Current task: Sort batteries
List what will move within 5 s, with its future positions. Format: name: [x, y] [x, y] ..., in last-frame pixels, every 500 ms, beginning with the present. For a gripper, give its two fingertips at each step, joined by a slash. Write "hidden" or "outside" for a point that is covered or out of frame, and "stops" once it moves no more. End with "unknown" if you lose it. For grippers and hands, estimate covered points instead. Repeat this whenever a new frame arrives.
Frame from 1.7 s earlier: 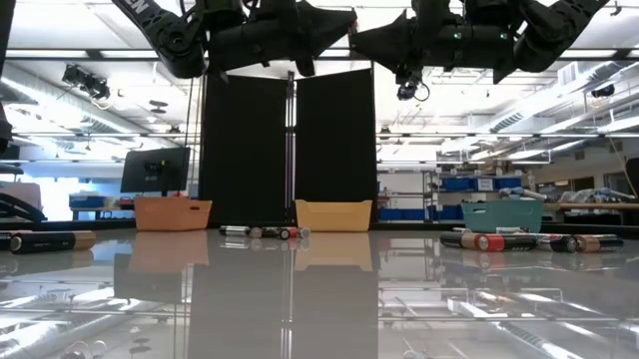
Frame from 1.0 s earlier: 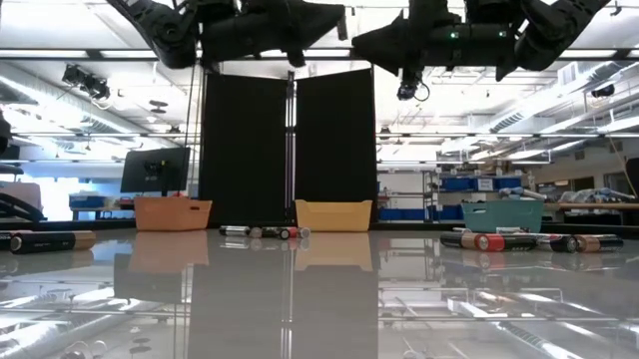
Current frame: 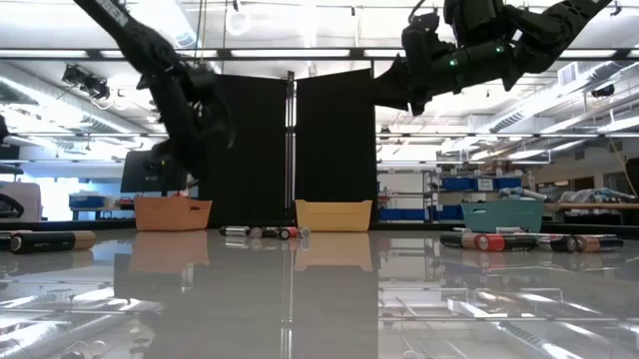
silver battery: [235, 230] [235, 230] [235, 230] [235, 230] [235, 230] [235, 230] [235, 230] [245, 214] [270, 174] [306, 132] [349, 89]
robot's left gripper: [204, 186]/[207, 185] [186, 216]/[189, 216] [184, 218]/[191, 219] [200, 177]/[207, 177] [225, 172]/[226, 170] [229, 193]/[226, 191] [238, 222]/[230, 225] [233, 242]/[226, 245] [241, 209]/[239, 209] [321, 91]/[320, 88] [366, 68]/[365, 65]
robot's right gripper: [358, 94]/[361, 100] [360, 98]/[362, 104] [360, 99]/[362, 105] [361, 104]/[363, 109] [365, 114]/[365, 115] [365, 114]/[365, 115] [366, 116]/[366, 118] [366, 116]/[366, 117] [369, 124]/[370, 125] [363, 85]/[364, 90] [362, 42]/[365, 57]

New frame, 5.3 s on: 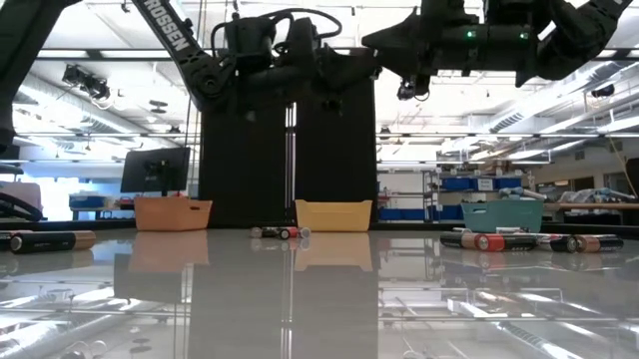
silver battery: [375, 64] [386, 67] [397, 69] hidden hidden hidden hidden hidden hidden hidden hidden
robot's left gripper: [378, 66]/[377, 63] [378, 66]/[377, 60] [358, 85]/[358, 78] [331, 92]/[332, 88] [308, 105]/[311, 101] [303, 95]/[305, 91] [304, 100]/[306, 95] [304, 101]/[306, 97] [304, 102]/[306, 97] [304, 109]/[307, 104] [304, 109]/[307, 105]
robot's right gripper: [362, 43]/[364, 54] [364, 44]/[365, 49] [383, 50]/[386, 52] [452, 158]/[456, 157] [479, 217]/[483, 216] [471, 218]/[479, 216] [470, 190]/[475, 189] [463, 156]/[464, 157] [561, 155]/[547, 161] [618, 213]/[579, 213] [625, 256]/[588, 250]

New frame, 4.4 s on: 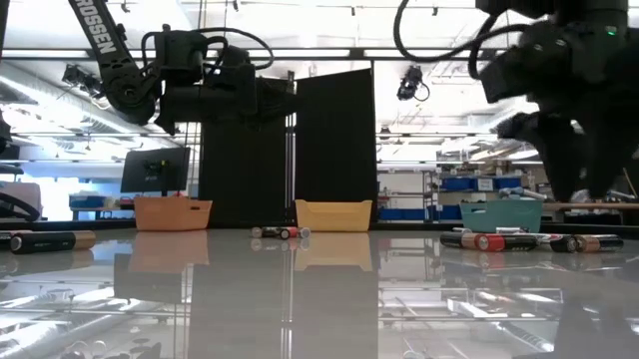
black and copper battery: [599, 242] [603, 233] [606, 224] [610, 215] [411, 161] [346, 169] [339, 189] hidden hidden hidden hidden
robot's right gripper: [602, 199]/[569, 202] [626, 252]/[586, 246] [621, 254]/[607, 252] [620, 217]/[607, 217] [406, 165]/[404, 164] [342, 169]/[342, 168] [339, 206]/[340, 205] [341, 221]/[341, 219] [341, 208]/[341, 207] [356, 134]/[356, 134] [437, 182]/[439, 183]

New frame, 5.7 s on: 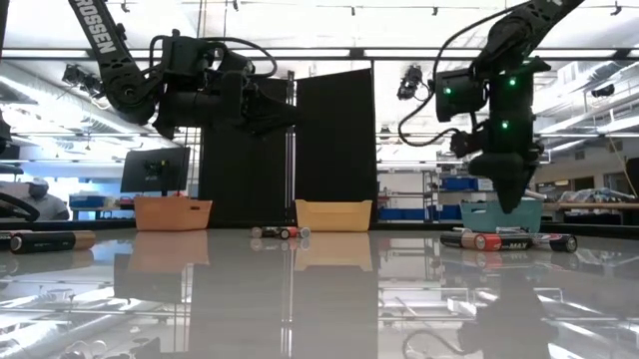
silver battery: [512, 230] [512, 230] [512, 230] [512, 230] [511, 230] [464, 193] hidden hidden hidden hidden hidden
robot's left gripper: [307, 120]/[305, 116] [307, 120]/[305, 116] [307, 120]/[305, 116] [307, 120]/[305, 116] [307, 120]/[305, 116] [307, 120]/[305, 116] [307, 120]/[305, 116] [307, 120]/[305, 116] [293, 98]/[286, 88] [240, 153]/[240, 153] [243, 186]/[239, 186]
robot's right gripper: [509, 211]/[515, 206] [522, 223]/[528, 216] [520, 224]/[526, 218] [523, 238]/[528, 232] [525, 236]/[526, 234] [476, 185]/[479, 184] [496, 209]/[501, 209] [497, 222]/[505, 220] [478, 169]/[481, 168] [453, 165]/[453, 165] [444, 160]/[445, 161]

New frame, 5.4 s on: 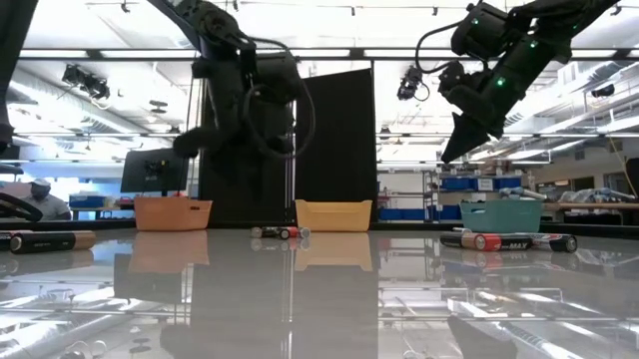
black and copper battery: [257, 232] [257, 232] [252, 232] [254, 212] [257, 186] [260, 171] hidden hidden hidden hidden hidden
robot's left gripper: [263, 205]/[248, 208] [270, 219]/[253, 224] [264, 236]/[246, 241] [243, 241]/[236, 242] [216, 209]/[212, 209] [290, 175]/[289, 176] [321, 199]/[320, 199] [319, 215]/[318, 215] [323, 213]/[321, 215] [346, 177]/[346, 177] [329, 149]/[329, 149]
robot's right gripper: [444, 160]/[445, 161] [444, 161]/[445, 161] [445, 165]/[446, 165] [445, 165]/[446, 165] [446, 165]/[446, 165] [434, 156]/[434, 156] [431, 153]/[431, 153] [430, 152]/[431, 152] [430, 152]/[431, 153] [433, 154]/[433, 154] [424, 142]/[424, 143]

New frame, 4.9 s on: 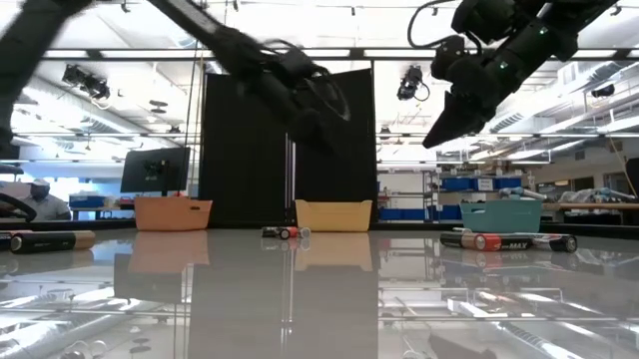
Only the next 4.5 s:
black and red battery: [3, 239] [3, 239] [3, 239] [3, 239] [3, 239] [3, 239] [3, 240] [26, 177] [159, 143] [175, 186]
robot's left gripper: [339, 159]/[339, 159] [269, 128]/[269, 128] [200, 135]/[200, 135] [84, 151]/[85, 151] outside outside/[2, 243] outside/[7, 272] [34, 197]/[39, 198] [166, 148]/[170, 148] [174, 193]/[177, 193]
robot's right gripper: [425, 145]/[425, 146] [413, 124]/[413, 124] [400, 147]/[400, 148] [406, 156]/[406, 156] stops

